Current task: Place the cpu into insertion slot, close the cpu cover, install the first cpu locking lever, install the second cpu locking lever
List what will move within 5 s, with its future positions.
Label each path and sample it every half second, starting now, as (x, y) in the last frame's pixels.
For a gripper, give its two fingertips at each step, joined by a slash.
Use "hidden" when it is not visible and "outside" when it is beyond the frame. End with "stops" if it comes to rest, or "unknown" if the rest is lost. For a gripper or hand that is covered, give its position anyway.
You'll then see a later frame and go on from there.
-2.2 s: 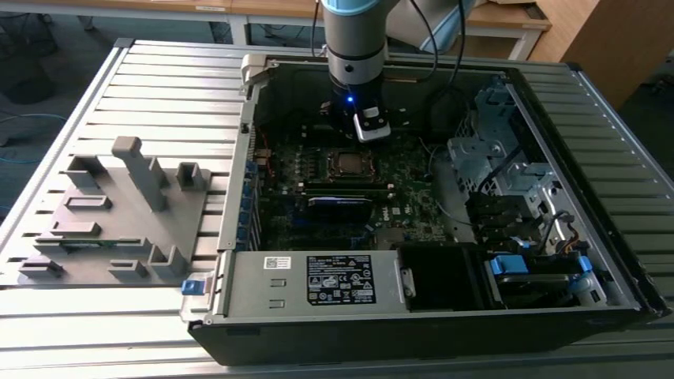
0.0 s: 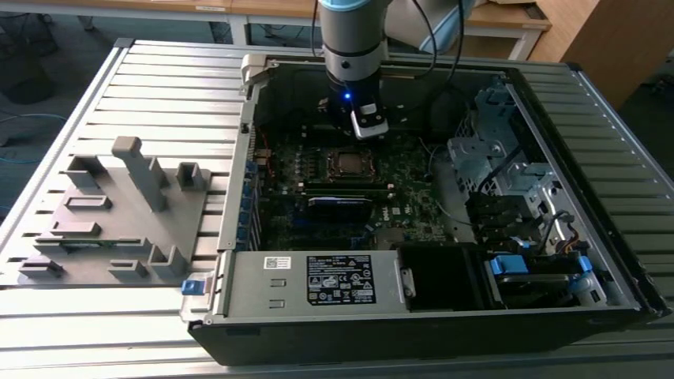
gripper: (357, 142)/(357, 142) (358, 141)/(358, 141) (360, 140)/(360, 140) (359, 138)/(359, 138) (360, 138)/(359, 138) (360, 138)/(360, 138) (360, 136)/(360, 136) (360, 134)/(360, 134) (361, 129)/(361, 129) (362, 125)/(362, 125) (362, 123)/(362, 123)

